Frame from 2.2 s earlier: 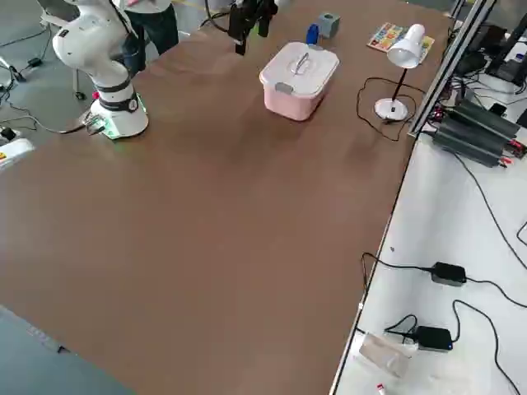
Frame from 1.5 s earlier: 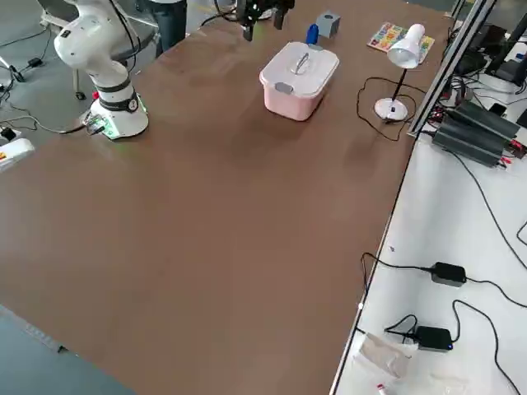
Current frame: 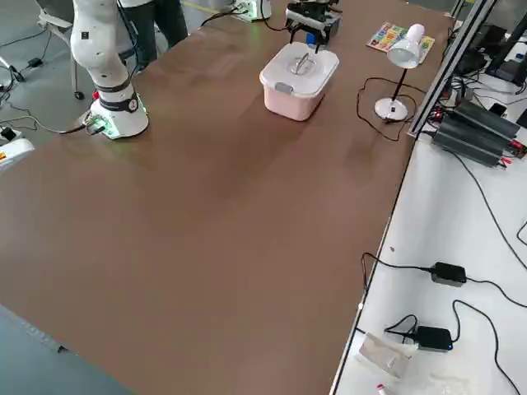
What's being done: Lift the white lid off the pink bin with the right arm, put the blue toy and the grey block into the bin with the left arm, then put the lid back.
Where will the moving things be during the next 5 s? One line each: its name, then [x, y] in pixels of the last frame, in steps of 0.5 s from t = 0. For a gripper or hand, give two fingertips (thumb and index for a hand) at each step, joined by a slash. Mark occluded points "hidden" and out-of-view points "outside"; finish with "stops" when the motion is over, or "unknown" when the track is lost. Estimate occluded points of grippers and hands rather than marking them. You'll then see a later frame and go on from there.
white lid with grey handle: [299, 68] [299, 68] [299, 68] [299, 68] [298, 68] [298, 67] [298, 66] [296, 69] [292, 84] stops
blue toy: [312, 35] hidden hidden hidden [319, 31] [324, 24] [331, 15] [337, 8] hidden hidden hidden
robot's left gripper: [329, 9]/[336, 1] [320, 26]/[327, 19] [311, 30]/[318, 23] [309, 33]/[315, 28] [314, 35]/[317, 31] [331, 9]/[334, 4] outside [335, 8]/[334, 3] [313, 41]/[312, 36] [310, 47]/[309, 40] [337, 34]/[334, 23]
robot's right gripper: [293, 42]/[316, 51] [291, 50]/[312, 59] [291, 55]/[309, 63] [295, 60]/[304, 64] [300, 62]/[301, 63] [301, 58]/[302, 58] [299, 47]/[301, 47] [300, 62]/[302, 63] [293, 77]/[295, 78] stops

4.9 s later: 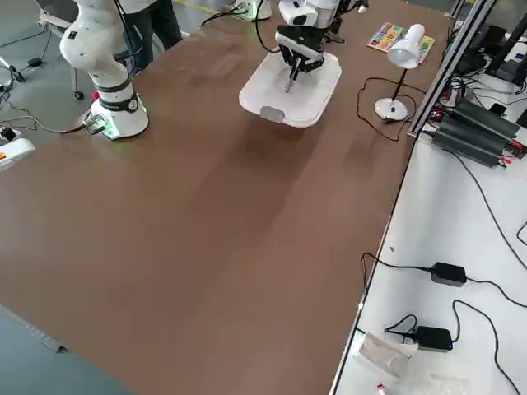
robot's left gripper: [329, 40]/[326, 29] [356, 6]/outside [349, 4]/outside [338, 11]/[340, 2] [329, 19]/[331, 11] [326, 25]/[328, 18] [328, 23]/[329, 20] [348, 7]/[349, 4] outside [326, 12]/[324, 9] [323, 45]/[322, 42]

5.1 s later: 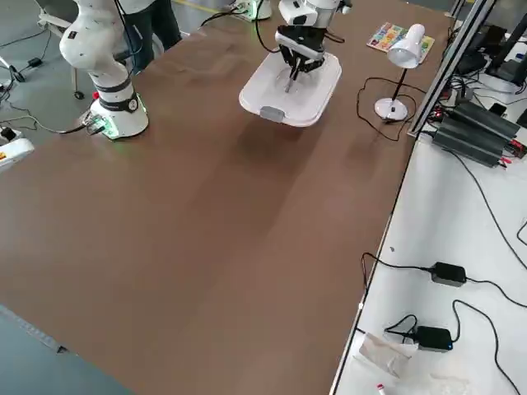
white lid with grey handle: [291, 87] [291, 87] [294, 82] [297, 76] [299, 72] [299, 70] stops
robot's left gripper: [317, 49]/[316, 47] [316, 49]/[313, 44] [365, 10]/[356, 0] outside outside outside stops
robot's right gripper: [292, 77]/[294, 78] [292, 77]/[294, 78] [294, 75]/[296, 75] [297, 65]/[299, 66] [305, 61]/[307, 62] [305, 59]/[307, 60] [301, 61]/[302, 62] stops

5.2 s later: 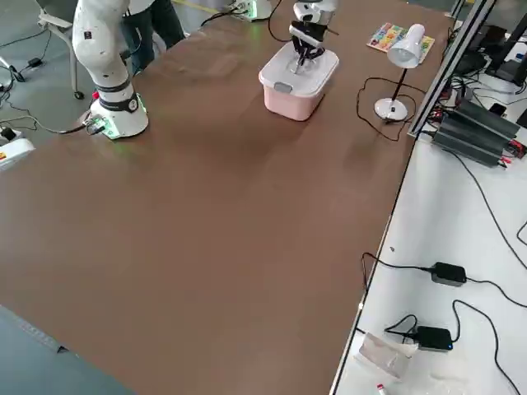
human hand: outside outside outside [155, 23]/[150, 26] [147, 22]/[143, 26] [140, 22]/[136, 26] [143, 21]/[140, 26] [150, 21]/[146, 25] [156, 21]/[152, 24] [158, 23]/[153, 26] [158, 26]/[154, 28]
robot's right gripper: [301, 63]/[302, 64] [301, 63]/[302, 64] [302, 63]/[303, 64] [302, 63]/[303, 64] [297, 60]/[309, 68] [295, 56]/[314, 67] [295, 45]/[317, 53] [282, 35]/[306, 39] [268, 50]/[291, 46] [246, 55]/[266, 43] [233, 47]/[251, 33]

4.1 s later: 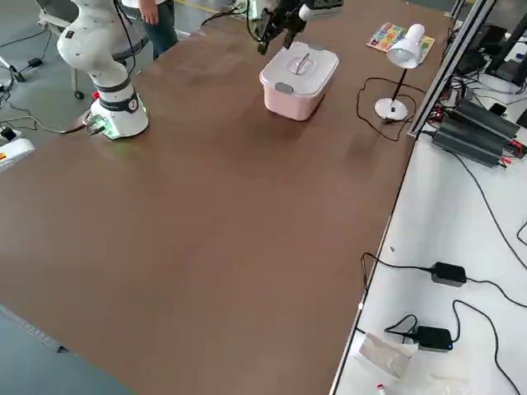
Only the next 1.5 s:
robot's right gripper: [263, 53]/[286, 47] [243, 54]/[263, 41] [231, 46]/[250, 31] [231, 47]/[249, 32]

